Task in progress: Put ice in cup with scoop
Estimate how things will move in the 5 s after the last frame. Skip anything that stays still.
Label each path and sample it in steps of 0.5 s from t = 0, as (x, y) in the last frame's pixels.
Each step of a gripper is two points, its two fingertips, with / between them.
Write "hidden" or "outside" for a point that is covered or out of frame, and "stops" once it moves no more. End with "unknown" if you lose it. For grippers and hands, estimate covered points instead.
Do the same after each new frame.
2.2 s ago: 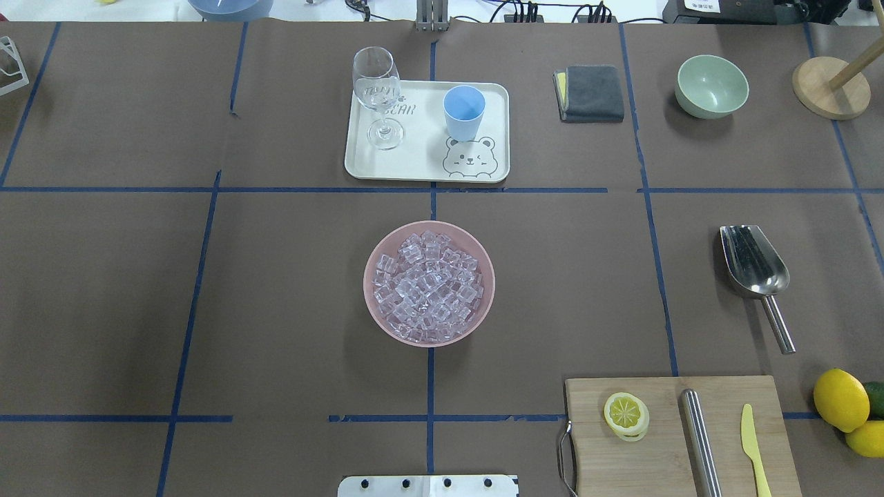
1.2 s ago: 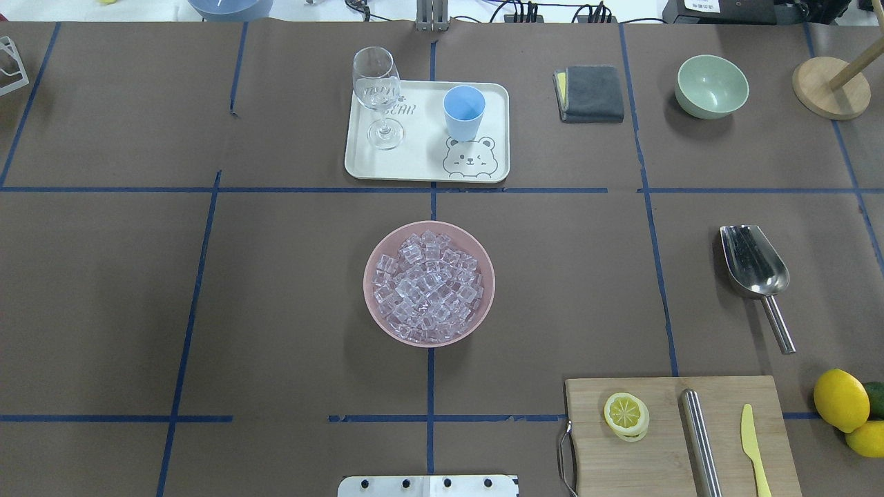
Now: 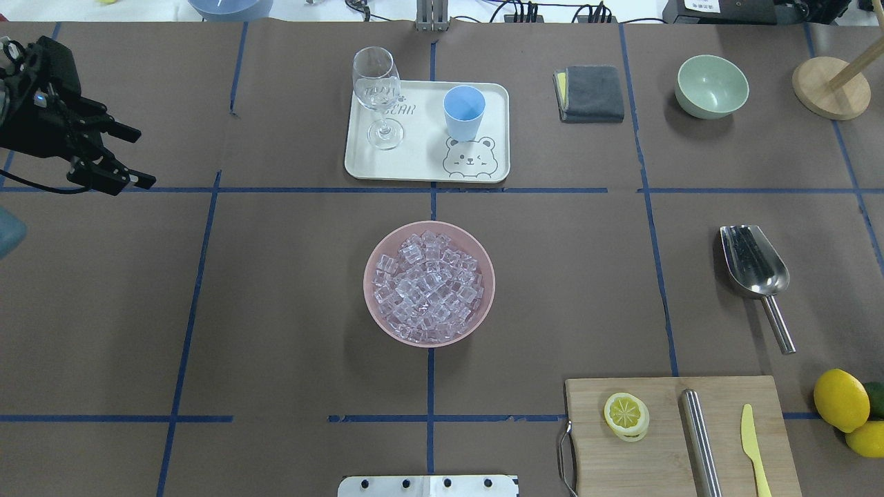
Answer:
metal ice scoop: (757, 275) (757, 275) (757, 275) (757, 275) (757, 275) (757, 275) (757, 275) (757, 275) (764, 270) (764, 223) (755, 212)
robot's left gripper: (142, 141)/(154, 181) (195, 149)/(206, 195) (204, 144)/(215, 191) (208, 147)/(218, 194) (209, 149)/(219, 196) (210, 150)/(220, 196) (210, 150)/(220, 196) (211, 149)/(221, 196) (213, 148)/(222, 195) stops
robot's right gripper: outside (857, 189)/outside (785, 235)/(838, 240) (769, 285)/(821, 288) (754, 319)/(807, 319) (747, 329)/(794, 328) (756, 332)/(787, 332) (762, 332)/(780, 332) (764, 319)/(776, 319) (768, 286)/(780, 284) (771, 276)/(782, 273)

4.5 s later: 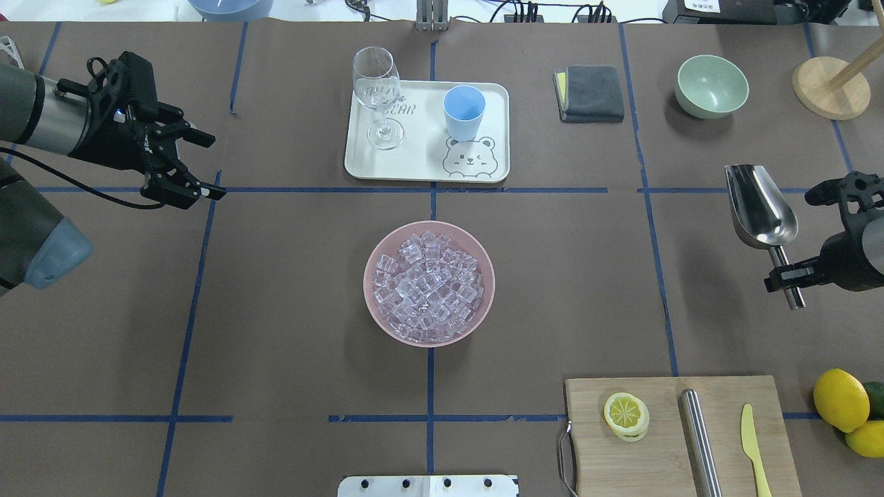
metal ice scoop: (764, 221) (754, 212) (745, 203) (712, 182) (674, 157) (640, 193) (611, 221) (600, 231) (585, 244) (560, 254) hidden
robot's left gripper: (215, 145)/(224, 194) (217, 143)/(226, 192) (218, 141)/(228, 191) (220, 144)/(230, 194) (270, 203)/(274, 252) (331, 254)/(335, 303) (353, 277)/(354, 327) (370, 280)/(371, 330) stops
robot's right gripper: (768, 285)/(780, 284) (771, 276)/(783, 272) (782, 263)/(790, 255) (752, 231)/(761, 222) (734, 202)/(741, 190) (706, 233)/(711, 220) (689, 242)/(691, 227) (683, 241)/(683, 226) (666, 249)/(665, 234) (641, 244)/(639, 229) (618, 244)/(615, 228)

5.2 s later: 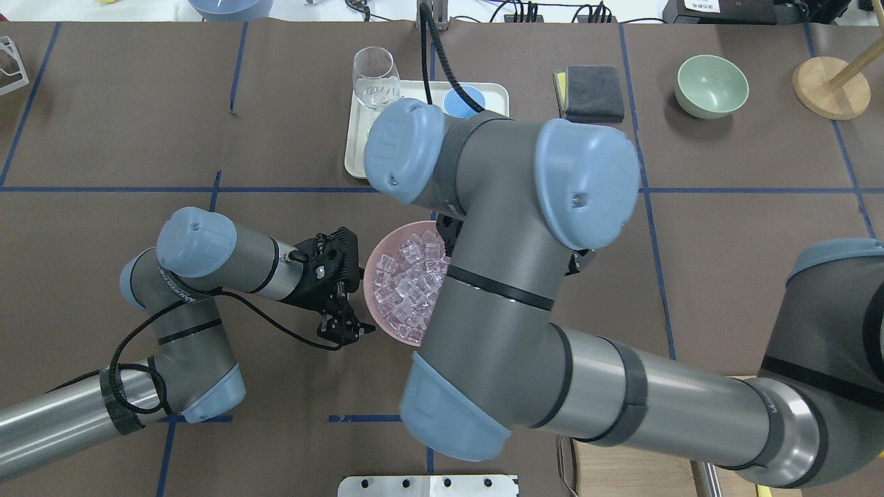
metal ice scoop: hidden hidden (519, 271) (508, 275) (495, 278) (481, 278) (467, 279) (464, 279) hidden hidden (472, 270)
pink bowl of ice: (428, 283) (428, 283) (428, 283) (428, 283) (428, 283) (428, 283) (428, 283) (427, 283) (427, 281) (432, 276) (442, 270)
robot's right gripper: (603, 243)/(600, 228) (581, 248)/(578, 233) (585, 253)/(581, 239) (578, 258)/(575, 243) (566, 260)/(563, 246) (553, 260)/(550, 247) (536, 261)/(533, 247) (525, 261)/(522, 247) (526, 263)/(524, 250) (529, 265)/(526, 253) (540, 266)/(538, 254)

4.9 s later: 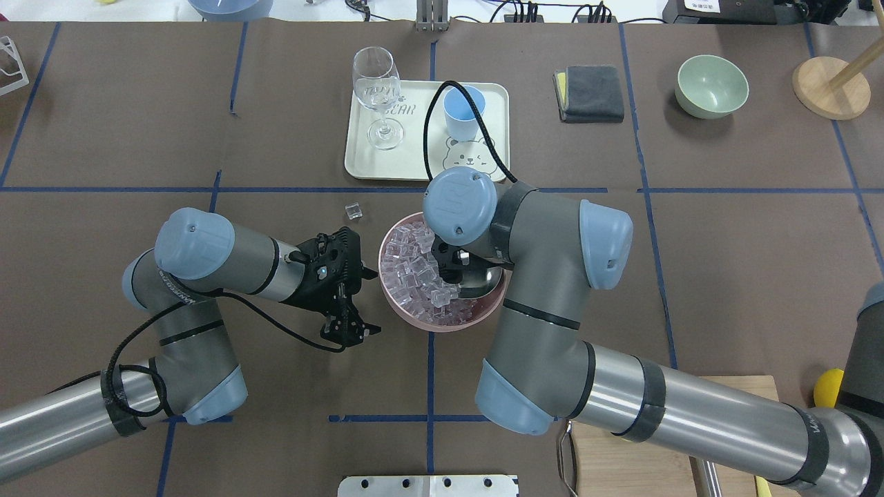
metal ice scoop: (472, 271) (472, 267) (470, 263) (468, 257) (468, 249) (468, 241) (469, 230) (471, 220) (478, 200) (492, 170) (510, 135)
pink bowl of ice: (442, 271) (442, 266) (438, 261) (432, 261) (434, 263) (433, 265) (427, 267) (420, 269) stops
robot's left gripper: (376, 279)/(378, 329) (376, 278)/(378, 329) (376, 278)/(378, 328) (376, 277)/(378, 328) (375, 276)/(378, 327) (374, 274)/(377, 325) (372, 268)/(375, 319) (352, 250)/(357, 301) (318, 229)/(326, 279) (274, 178)/(289, 226) (207, 134)/(229, 180)
robot's right gripper: (539, 266)/(537, 254) (536, 266)/(535, 254) (529, 263)/(528, 251) (525, 259)/(524, 247) (529, 255)/(528, 243) (533, 249)/(533, 237) (536, 246)/(535, 233) (536, 239)/(536, 227) (544, 223)/(544, 210) (554, 203)/(555, 190) (559, 184)/(562, 172)

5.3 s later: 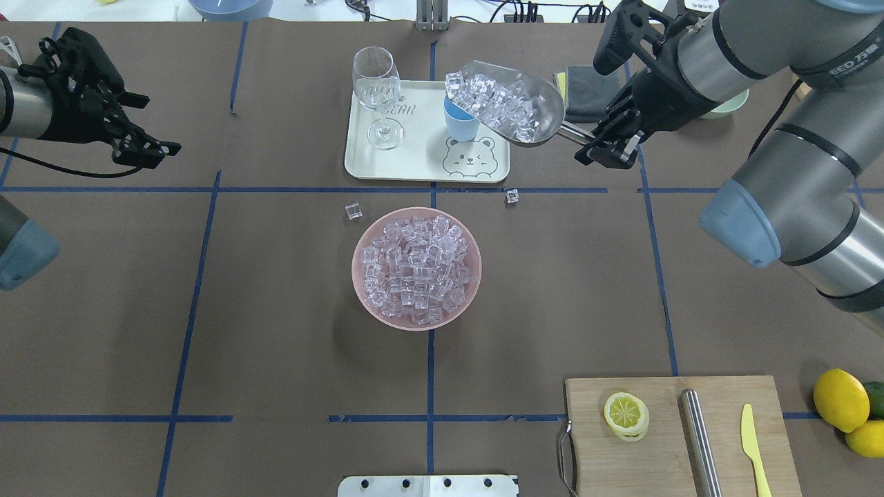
metal ice scoop: (522, 110) (553, 89) (571, 85) (557, 84) (526, 94) (514, 100) (516, 107) (520, 110) (524, 111) (528, 111) (531, 109)
robot's left gripper: (151, 105)/(180, 149) (98, 95)/(133, 137) (53, 101)/(93, 139) (39, 102)/(81, 138) (33, 101)/(75, 137) (29, 99)/(71, 135) (28, 100)/(71, 136) (29, 100)/(71, 136) stops
robot's right gripper: (577, 161)/(580, 150) (604, 146)/(610, 136) (610, 143)/(618, 135) (582, 141)/(591, 134) (560, 142)/(569, 136) (545, 145)/(554, 139) (547, 154)/(556, 147) (553, 155)/(562, 148) (562, 151)/(571, 142) (570, 148)/(578, 139) (587, 138)/(593, 127)

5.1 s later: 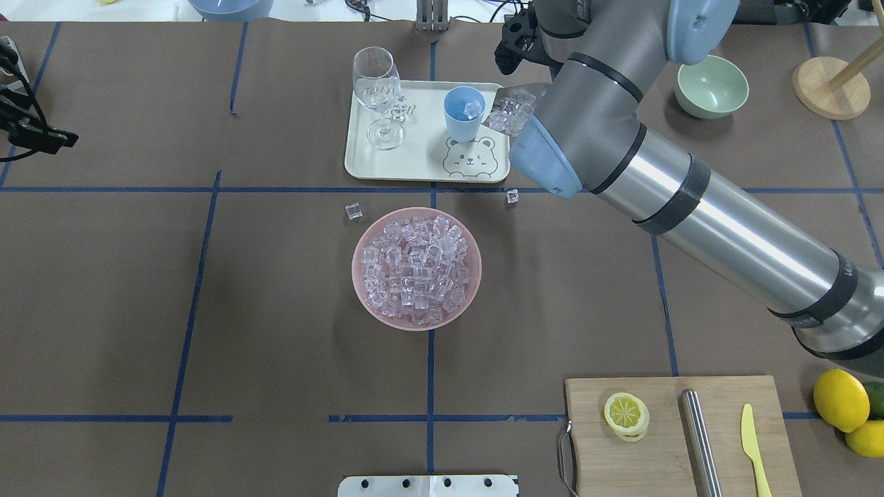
metal ice scoop: (532, 109) (527, 102) (524, 94) (532, 84) (619, 67) (756, 69) (844, 95) (873, 140) (853, 181) (798, 219) (771, 246)
robot's left gripper: (33, 105)/(73, 141) (31, 104)/(71, 140) (30, 104)/(70, 140) (19, 106)/(60, 140) outside/(23, 141) outside outside outside outside stops
robot's right gripper: (587, 137)/(594, 126) (584, 131)/(590, 119) (581, 119)/(587, 108) (588, 109)/(594, 97) (666, 101)/(674, 91) (802, 106)/(813, 99) outside outside (858, 235)/(870, 236) (786, 277)/(798, 278) (765, 307)/(776, 308)

